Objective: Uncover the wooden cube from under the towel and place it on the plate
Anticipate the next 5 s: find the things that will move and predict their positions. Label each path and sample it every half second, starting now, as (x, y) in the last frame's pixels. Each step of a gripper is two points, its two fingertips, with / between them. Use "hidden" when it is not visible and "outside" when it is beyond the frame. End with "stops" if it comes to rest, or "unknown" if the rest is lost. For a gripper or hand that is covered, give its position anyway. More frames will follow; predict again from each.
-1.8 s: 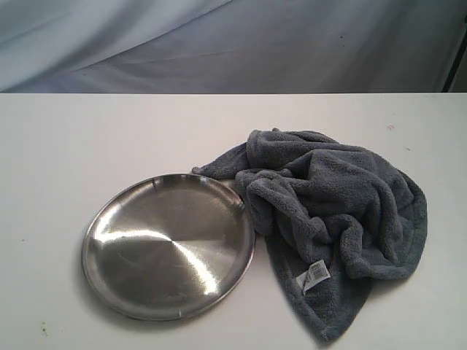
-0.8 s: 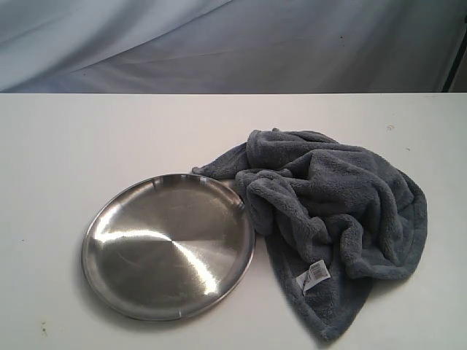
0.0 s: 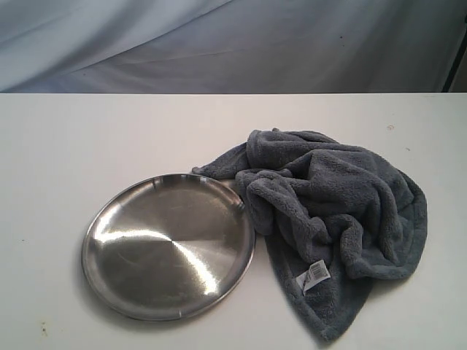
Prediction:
robot's right gripper: outside outside outside outside outside (425, 153)/(435, 149) (400, 162)/(453, 139) (393, 164)/(443, 147) (388, 136)/(435, 126) (448, 195)/outside (335, 202)/(367, 198)

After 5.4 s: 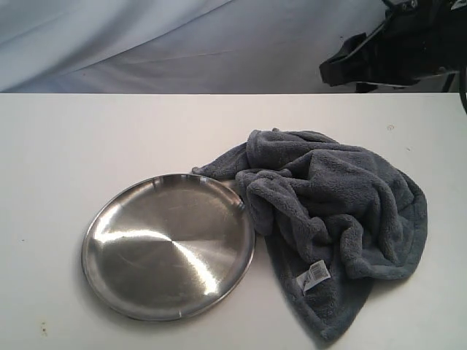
robot's right gripper: (323, 76)/(352, 66) (385, 158)/(414, 146) (323, 166)/(346, 162) (337, 138)/(360, 130) (368, 188)/(391, 180) (285, 141)/(304, 143) (312, 119)/(333, 114) (363, 170)/(386, 162) (288, 148)/(307, 150) (322, 118)/(343, 112) (376, 214)/(399, 206)

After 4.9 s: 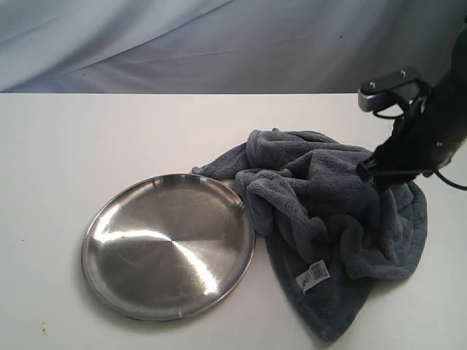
gray towel: (332, 213) (332, 213) (332, 213) (332, 213) (332, 213) (333, 213) (374, 185) (409, 161) (437, 145) (443, 176) (429, 146)
robot's right gripper: (378, 185)/(401, 176) (338, 208)/(355, 205) (346, 176)/(385, 158) (348, 178)/(379, 162) (349, 183)/(374, 171) (363, 177)/(364, 176) (403, 97)/(404, 96) outside outside outside outside

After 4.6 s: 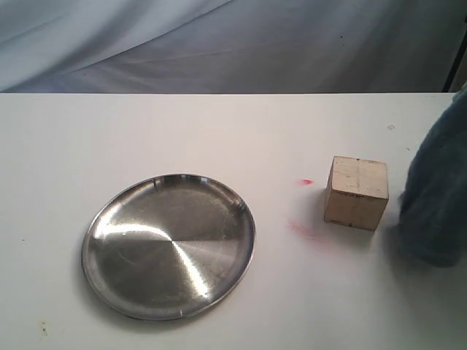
gray towel: (444, 185) (425, 136) (407, 86) (298, 84) (227, 110) (196, 125) (212, 122) (204, 129) (201, 125) (106, 173) (144, 133)
wooden cube: (356, 193) (351, 191) (346, 190) stops

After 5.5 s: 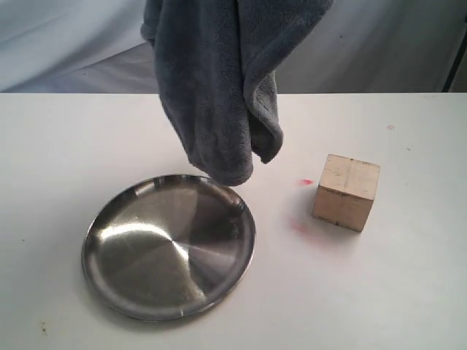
gray towel: (222, 67) (229, 78) (278, 73) (283, 75) (274, 80) (279, 109) (284, 138) (285, 144) stops
robot's right gripper: outside outside outside outside outside outside outside outside (380, 42)/(411, 35) (455, 188)/outside (361, 185)/(402, 188)

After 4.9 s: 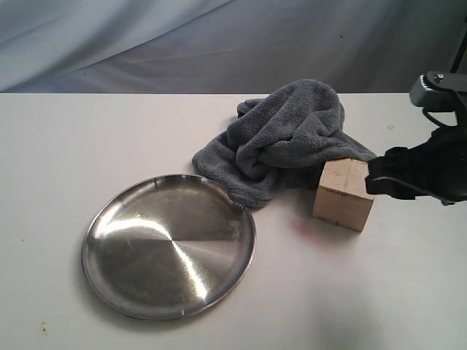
wooden cube: (347, 192) (347, 192) (351, 192) (349, 192) (347, 191) (345, 190) (339, 186) (337, 190) (329, 213) (328, 220) (328, 222)
robot's right gripper: (374, 186)/(413, 185) (325, 139)/(373, 156) (331, 163)/(381, 176) (343, 171)/(398, 180) (365, 185)/(418, 174) (347, 204)/(387, 181) (342, 171)/(377, 140) (342, 180)/(372, 150) (321, 206)/(350, 188) (322, 199)/(358, 180) (298, 216)/(339, 183)

